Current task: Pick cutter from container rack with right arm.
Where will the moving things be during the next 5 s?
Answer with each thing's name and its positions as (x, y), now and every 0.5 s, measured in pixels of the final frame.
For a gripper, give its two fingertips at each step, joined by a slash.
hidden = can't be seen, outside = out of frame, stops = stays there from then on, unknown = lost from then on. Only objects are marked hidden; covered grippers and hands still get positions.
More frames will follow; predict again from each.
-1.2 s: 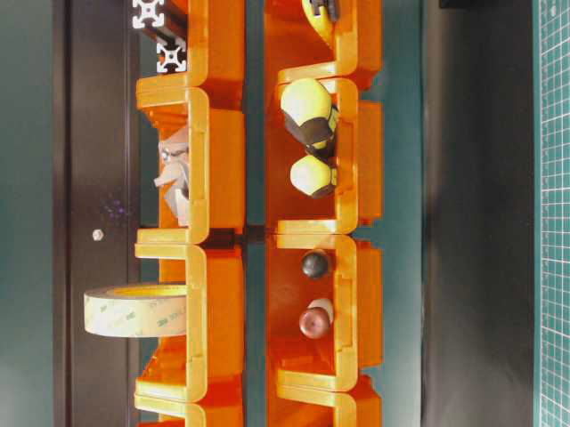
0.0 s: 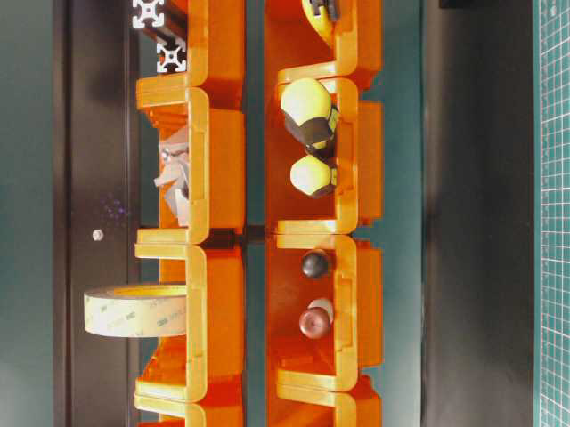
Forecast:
yellow utility cutter: (322, 14) (322, 14) (322, 14) (322, 14) (321, 15) (319, 18) (293, 13) (213, 8) (177, 69) (360, 265) (484, 334)
black robot gripper: outside outside outside (307, 0)/(262, 8) (314, 0)/(286, 8) (315, 1)/(302, 8) (281, 2)/(269, 7) (162, 1)/(147, 4) (88, 55)/(69, 57) (325, 260)/(292, 255) (467, 323)/(422, 324)

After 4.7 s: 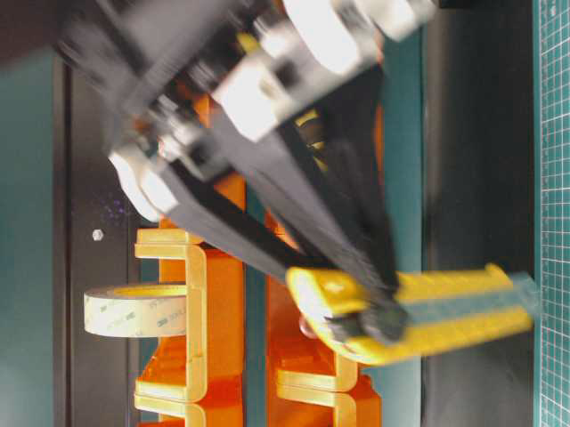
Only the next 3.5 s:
yellow utility cutter: (410, 311) (522, 345) hidden hidden hidden hidden hidden hidden
large yellow-black screwdriver: (310, 117) (310, 117) (308, 114) (307, 111) (305, 109) (308, 96) stops
black robot gripper: (392, 307)/(356, 301) (504, 331)/(454, 336) (527, 285)/(475, 302) (548, 239)/(494, 267) (568, 192)/(514, 232) (370, 100)/(347, 128) outside outside

